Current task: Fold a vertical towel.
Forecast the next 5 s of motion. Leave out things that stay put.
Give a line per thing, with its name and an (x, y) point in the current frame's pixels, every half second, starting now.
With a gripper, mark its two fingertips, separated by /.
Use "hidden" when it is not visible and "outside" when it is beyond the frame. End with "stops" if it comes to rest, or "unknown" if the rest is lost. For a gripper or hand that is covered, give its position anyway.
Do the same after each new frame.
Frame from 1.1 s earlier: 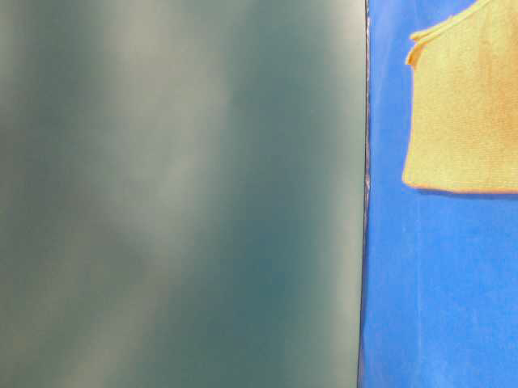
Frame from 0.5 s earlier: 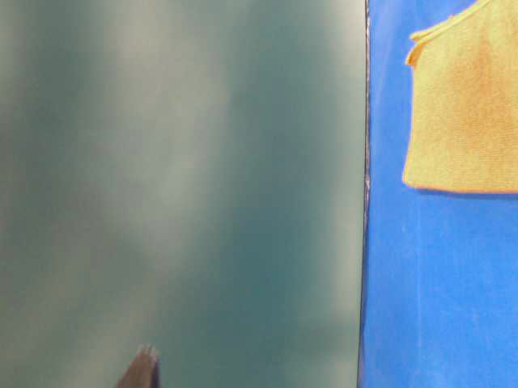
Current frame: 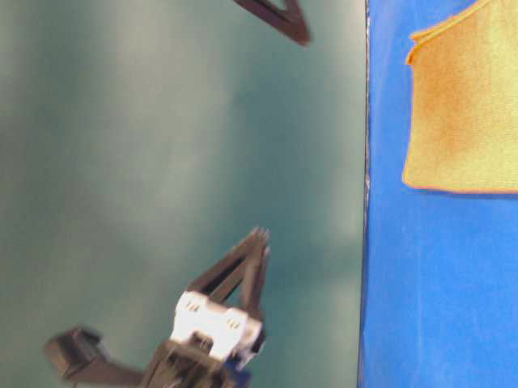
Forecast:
orange towel: (468, 105) (467, 104) (467, 104) (461, 106) (452, 111) (434, 111) (417, 108) (431, 103) (474, 102) (479, 99) (479, 99)
left gripper: (258, 230)/(266, 232) (324, 205)/(331, 208) (390, 181)/(396, 184) (404, 171)/(410, 175) (382, 173)/(388, 176) (344, 174)/(349, 178) (317, 180)/(324, 183) (363, 193)/(372, 197) (466, 196)/(476, 202) (500, 189)/(515, 191) (449, 209)/(483, 205)
right gripper: (305, 44)/(310, 40) (351, 48)/(356, 45) (398, 53)/(402, 50) (407, 56)/(412, 53) (390, 57)/(395, 54) (355, 61)/(360, 57) (324, 44)/(331, 40) (363, 16)/(370, 12) (444, 7)/(452, 3) outside outside

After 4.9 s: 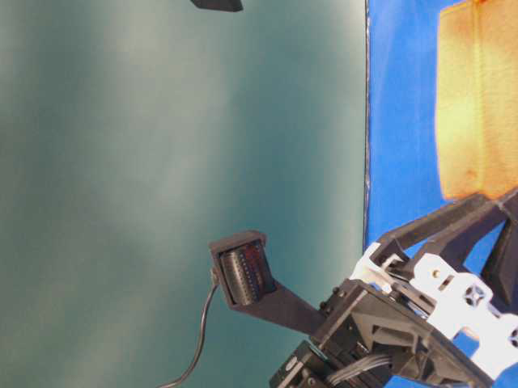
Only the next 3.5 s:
left gripper: (481, 195)/(516, 190) (357, 249)/(383, 249) (234, 303)/(249, 307) outside outside outside outside outside

